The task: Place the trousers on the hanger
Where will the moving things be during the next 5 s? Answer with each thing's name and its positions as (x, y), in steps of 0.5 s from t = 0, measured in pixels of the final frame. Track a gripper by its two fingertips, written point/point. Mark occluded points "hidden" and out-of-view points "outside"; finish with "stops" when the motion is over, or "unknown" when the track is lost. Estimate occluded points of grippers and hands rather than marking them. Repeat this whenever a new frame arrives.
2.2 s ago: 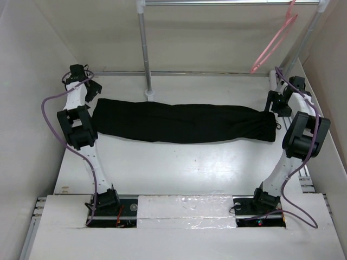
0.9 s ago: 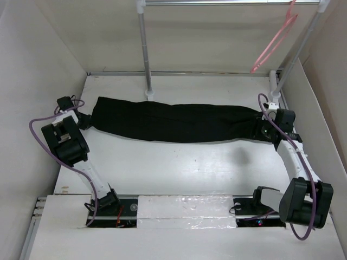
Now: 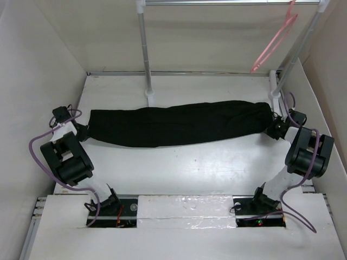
black trousers: (181, 125) (182, 130) (183, 135) (184, 140) (184, 140) (201, 146) (197, 148) (172, 150) (160, 155) stops
robot's left gripper: (89, 136)/(89, 135) (86, 141)/(86, 140) (80, 155)/(84, 146) (112, 127)/(123, 116) (156, 140)/(169, 134) (181, 151)/(194, 149) (176, 123)/(190, 117) (100, 104)/(113, 92) (98, 111)/(113, 99) (123, 145)/(135, 140) (132, 145)/(140, 142)
robot's right gripper: (263, 130)/(263, 130) (278, 142)/(278, 142) (272, 148)/(284, 159) (273, 143)/(284, 154) (276, 145)/(276, 145) (299, 112)/(299, 112) (234, 98)/(234, 98) (132, 125)/(132, 125) (151, 148)/(156, 144) (189, 162)/(195, 157) (191, 167)/(192, 165)

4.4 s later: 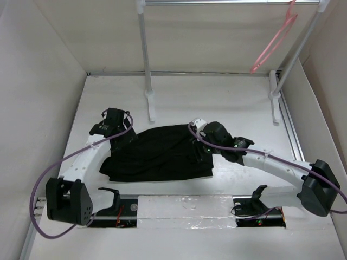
black trousers: (160, 155) (160, 155) (160, 155) (160, 155) (160, 155) (160, 155) (160, 155) (160, 155) (160, 155) (165, 149) (169, 143)
robot's left gripper: (121, 147)/(134, 140) (131, 143)/(139, 140) (132, 146)/(138, 143) (128, 133)/(138, 128) (162, 134)/(174, 132) (171, 143)/(181, 141) (166, 143)/(176, 141) (161, 137)/(172, 134) (159, 150)/(170, 147) (152, 152)/(162, 150) (159, 135)/(168, 133)
robot's right gripper: (189, 156)/(194, 152) (189, 168)/(194, 162) (193, 177)/(193, 177) (194, 171)/(198, 165) (199, 157)/(203, 152) (199, 155)/(199, 155) (204, 165)/(204, 165) (205, 168)/(209, 163) (198, 165)/(198, 165) (201, 109)/(213, 99) (254, 47)/(272, 44)

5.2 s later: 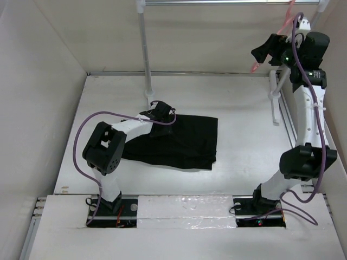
pink plastic hanger: (277, 39) (279, 36) (275, 32) (269, 35) (262, 46) (247, 79) (234, 106) (231, 117) (231, 115) (228, 117) (228, 114)
robot's left gripper: (158, 135)/(168, 134) (159, 132)/(169, 130) (160, 132)/(170, 130) (165, 119)/(175, 117) (175, 103)/(185, 101) (219, 95)/(232, 96) (224, 108)/(235, 108) (227, 109)/(234, 109) (223, 122)/(232, 121) (222, 120)/(234, 118) (213, 114)/(223, 109)
robot's right gripper: (253, 50)/(268, 51) (250, 55)/(259, 59) (251, 47)/(252, 48) (249, 51)/(249, 51) (246, 68)/(246, 68) (236, 105)/(237, 105) (223, 138)/(224, 138) (220, 143)/(221, 143) (224, 134)/(225, 134) (225, 138)/(226, 138) (226, 135)/(227, 135)

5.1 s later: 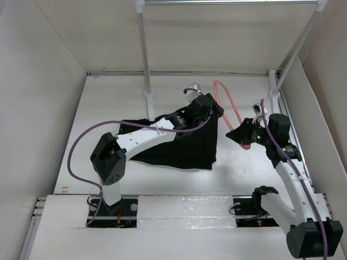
black trousers: (169, 141) (169, 141) (169, 141) (169, 141) (169, 141) (169, 141) (169, 141) (170, 142) (174, 142) (191, 142) (192, 142)
pink plastic hanger: (228, 113) (228, 110) (228, 110) (231, 110) (216, 132) (215, 141) (217, 143) (215, 143) (210, 141) (192, 138) (188, 137)
robot's left gripper: (213, 115)/(222, 110) (213, 111)/(222, 105) (213, 105)/(219, 100) (217, 99)/(218, 98) (206, 117)/(207, 116) (205, 128)/(206, 128) (208, 130)/(209, 129) (207, 131)/(208, 131) (200, 130)/(201, 130) (182, 127)/(184, 127) (179, 125)/(180, 124)
robot's right gripper: (226, 134)/(227, 134) (227, 131)/(228, 131) (226, 132)/(228, 131) (227, 131)/(228, 131) (223, 139)/(231, 136) (220, 145)/(222, 145) (214, 147)/(220, 146) (208, 148)/(213, 148) (215, 144)/(215, 144) (234, 143)/(234, 143) (235, 148)/(235, 148)

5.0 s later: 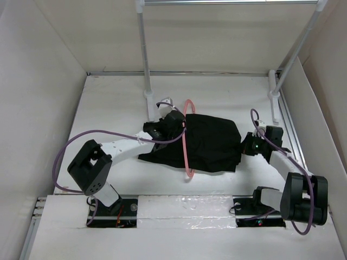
black trousers: (192, 142) (191, 141) (202, 123) (209, 121) (209, 118) (217, 111) (242, 84) (250, 68) (255, 67) (262, 68) (259, 72)
pink plastic hanger: (188, 136) (189, 132) (207, 108) (211, 105) (213, 99) (220, 89) (251, 52) (262, 36) (271, 34) (279, 34) (278, 38)
robot's left gripper: (180, 124)/(181, 124) (185, 118)/(187, 117) (206, 85)/(208, 85) (209, 87)/(211, 87) (209, 85)/(210, 85) (206, 77)/(223, 76) (178, 59)/(198, 56) (157, 124)/(173, 122) (153, 124)/(169, 121) (155, 124)/(170, 121) (157, 117)/(174, 114)
robot's right gripper: (235, 148)/(235, 148) (230, 147)/(237, 148) (221, 123)/(231, 116) (197, 122)/(205, 117) (195, 124)/(196, 124) (198, 116)/(199, 116) (223, 68)/(224, 69) (238, 44)/(238, 45) (255, 33)/(255, 35) (256, 39)/(256, 40) (269, 33)/(270, 44)

